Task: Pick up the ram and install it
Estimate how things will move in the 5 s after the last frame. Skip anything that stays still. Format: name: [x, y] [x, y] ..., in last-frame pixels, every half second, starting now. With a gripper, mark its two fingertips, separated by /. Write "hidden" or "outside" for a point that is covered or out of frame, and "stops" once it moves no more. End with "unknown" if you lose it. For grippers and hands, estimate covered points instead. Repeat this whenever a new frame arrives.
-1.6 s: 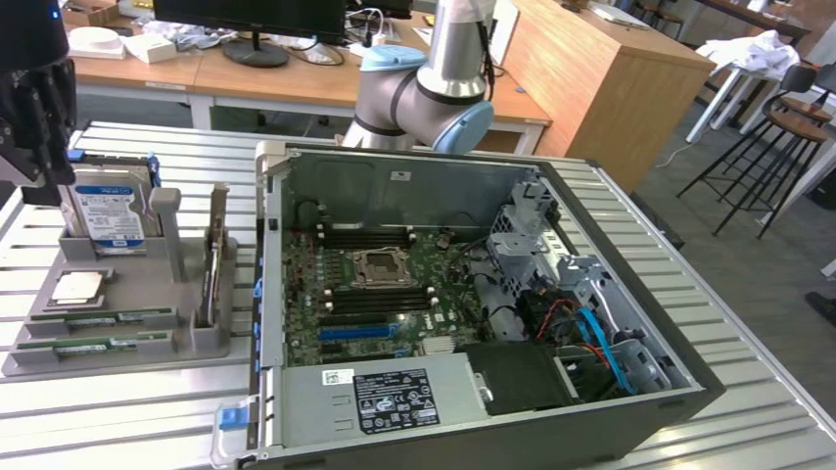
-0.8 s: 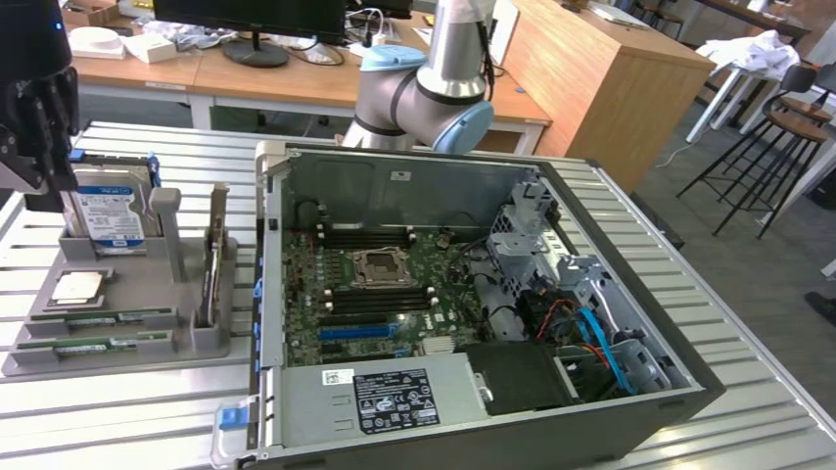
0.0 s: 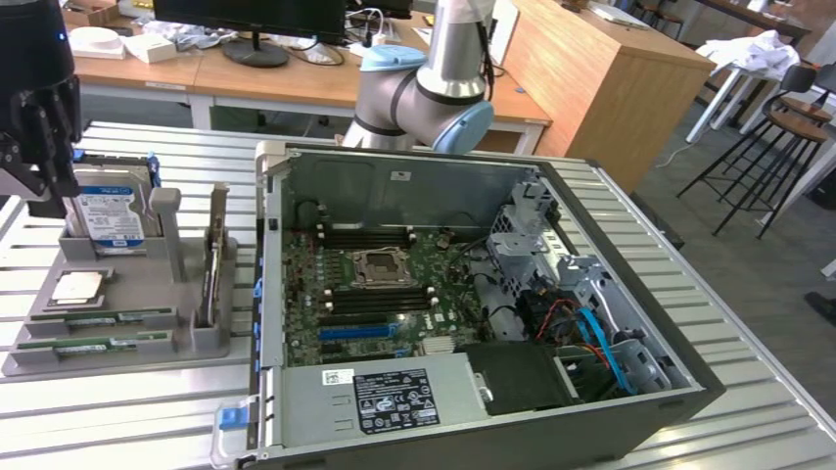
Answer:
gripper: [64, 196]/[52, 215] [65, 199]/[54, 218] [66, 202]/[55, 221] [68, 206]/[56, 225] [69, 209]/[58, 228] [70, 212]/[59, 231] [71, 215]/[60, 235] [72, 218]/[61, 238] [73, 221]/[63, 240] stops

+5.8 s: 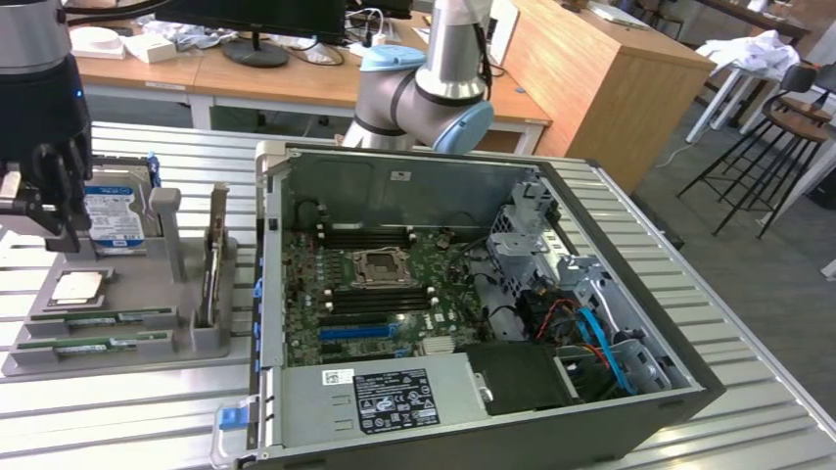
gripper: [77, 230]/[66, 249] [78, 232]/[67, 252] [78, 235]/[68, 254] [79, 237]/[69, 257] [80, 240]/[70, 259] [81, 242]/[72, 262] [82, 245]/[73, 265] [84, 250]/[75, 269] [87, 257]/[78, 277] stops

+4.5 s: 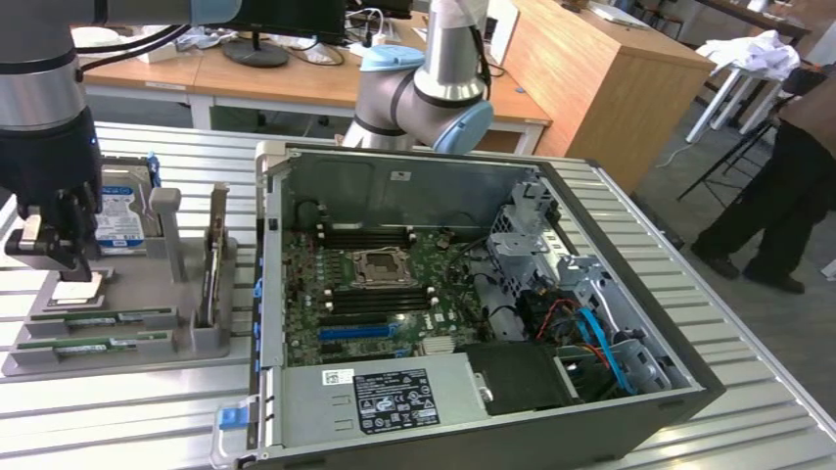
gripper: [88, 260]/[79, 279] [88, 262]/[80, 281] [89, 264]/[81, 284] [90, 267]/[82, 286] [91, 269]/[83, 288] [92, 271]/[83, 291] [93, 273]/[84, 293] [93, 275]/[85, 295] stops

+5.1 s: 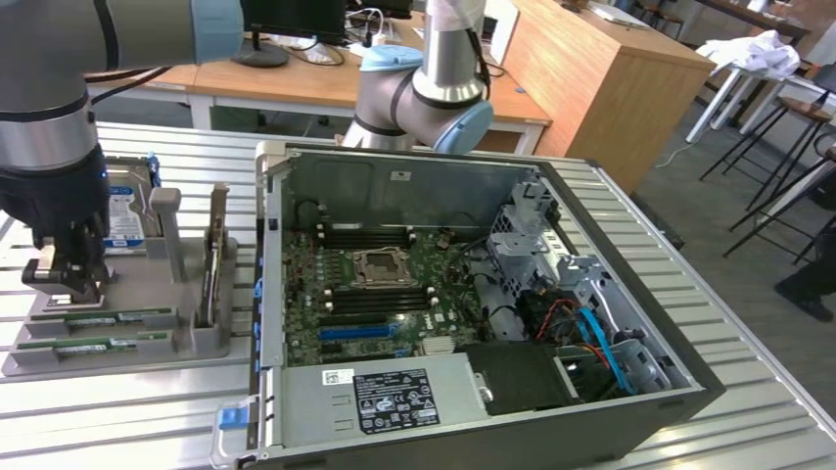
gripper: [96, 281]/[88, 301] [96, 283]/[88, 302] [96, 283]/[88, 303] [96, 284]/[88, 304] [95, 286]/[87, 305] [94, 288]/[87, 307] [94, 289]/[86, 309] [93, 291]/[85, 311] [92, 293]/[84, 313] stops

